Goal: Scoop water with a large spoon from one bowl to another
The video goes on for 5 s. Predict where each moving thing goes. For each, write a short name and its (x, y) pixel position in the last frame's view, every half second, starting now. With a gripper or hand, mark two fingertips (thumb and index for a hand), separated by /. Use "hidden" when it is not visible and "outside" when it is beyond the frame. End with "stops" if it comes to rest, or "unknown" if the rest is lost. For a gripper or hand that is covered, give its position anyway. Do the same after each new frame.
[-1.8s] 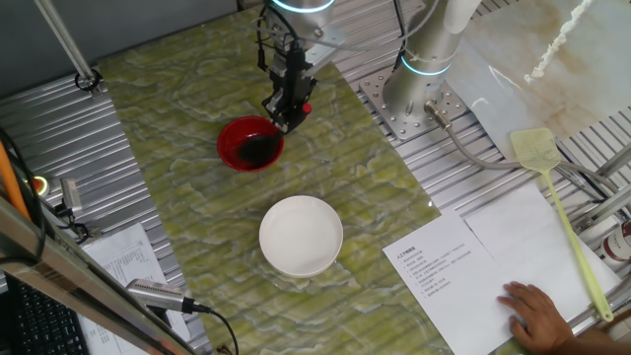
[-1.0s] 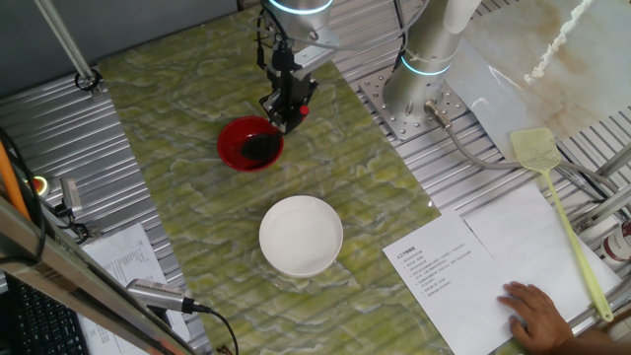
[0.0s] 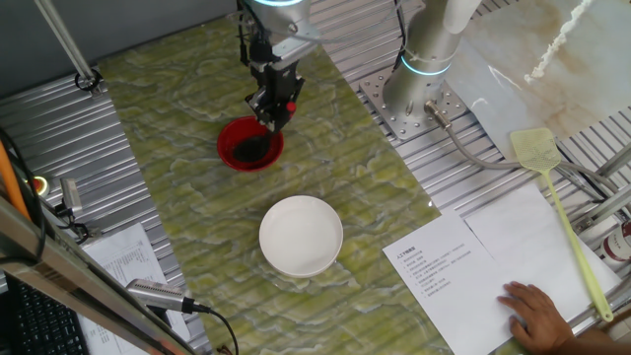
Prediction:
gripper: (279, 121)/(272, 126) (279, 120)/(272, 125) (279, 119)/(272, 124) (278, 119)/(271, 124) (274, 118)/(266, 123) (267, 117)/(260, 123) (267, 116)/(260, 121) (269, 115)/(261, 121) (270, 115)/(262, 120) (269, 115)/(261, 120) (265, 114)/(257, 119)

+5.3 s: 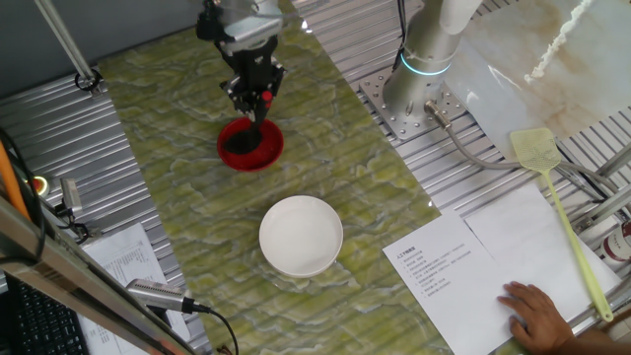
black ladle with red accents: (249, 129) (247, 129) (251, 125) (252, 122) (249, 119) (248, 116) (248, 114) (248, 111) (247, 107) stops
gripper: (261, 112)/(252, 116) (257, 111)/(248, 115) (259, 109)/(250, 114) (259, 106)/(250, 110) (255, 104)/(246, 109) (252, 101)/(244, 105) (252, 96)/(243, 100) (250, 91)/(241, 95) stops

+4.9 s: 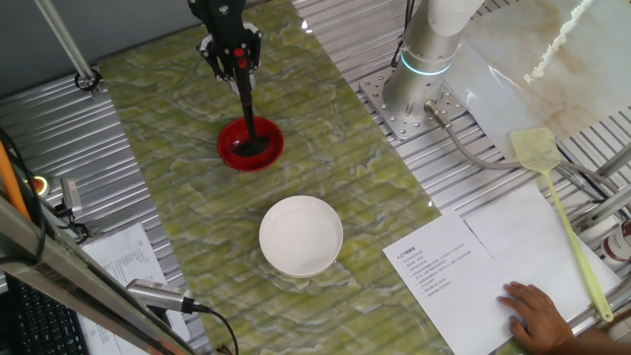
black ladle with red accents: (247, 105) (246, 103) (244, 102) (235, 98) (233, 98) (231, 94) (231, 91) (232, 88) (232, 87) (231, 84) (230, 82)
gripper: (247, 89)/(238, 92) (248, 89)/(238, 92) (247, 88)/(238, 91) (236, 83)/(227, 85) (234, 80)/(224, 83) (231, 76)/(221, 78) (231, 73)/(222, 75) (232, 68)/(222, 70) stops

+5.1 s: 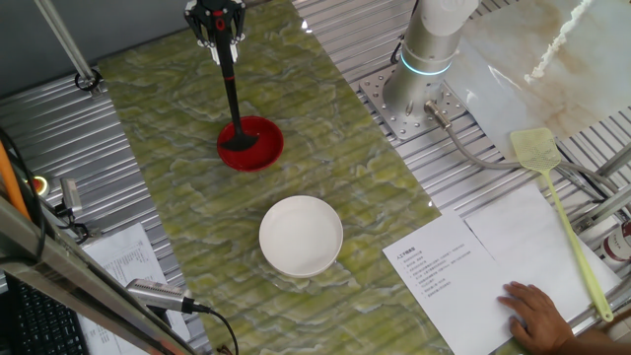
black ladle with red accents: (230, 82) (230, 81) (229, 81) (224, 83) (224, 86) (229, 97) (234, 108) (238, 118) (242, 127) (242, 131) (242, 137)
gripper: (232, 64)/(222, 66) (231, 65)/(222, 67) (230, 66)/(220, 68) (225, 68)/(215, 71) (225, 74)/(215, 77) (229, 87)/(219, 89) (235, 98)/(225, 101) (242, 110)/(231, 113) (246, 120)/(236, 122) (247, 124)/(237, 127) (248, 130)/(238, 133)

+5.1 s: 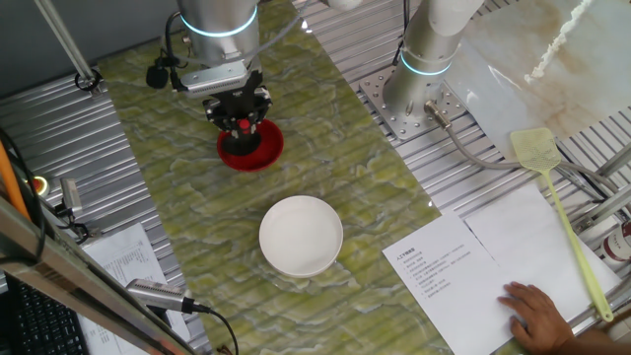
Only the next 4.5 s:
black ladle with red accents: (243, 138) (244, 140) (244, 141) (244, 140) (243, 140) (247, 147) (243, 192) (242, 198) (239, 202) (239, 203)
human hand: (513, 318)/(498, 298) (513, 318)/(498, 298) (513, 318)/(498, 298) (513, 318)/(498, 298) (513, 318)/(498, 298) (513, 318)/(498, 298) (513, 318)/(498, 298) (512, 316)/(498, 297) (495, 305)/(485, 288) (436, 284)/(431, 262)
gripper: (248, 131)/(238, 133) (249, 133)/(239, 136) (249, 135)/(240, 137) (250, 135)/(240, 138) (249, 136)/(239, 139) (249, 135)/(240, 138) (252, 129)/(233, 135) (242, 119)/(224, 124) (235, 112)/(220, 115) (225, 107)/(223, 107)

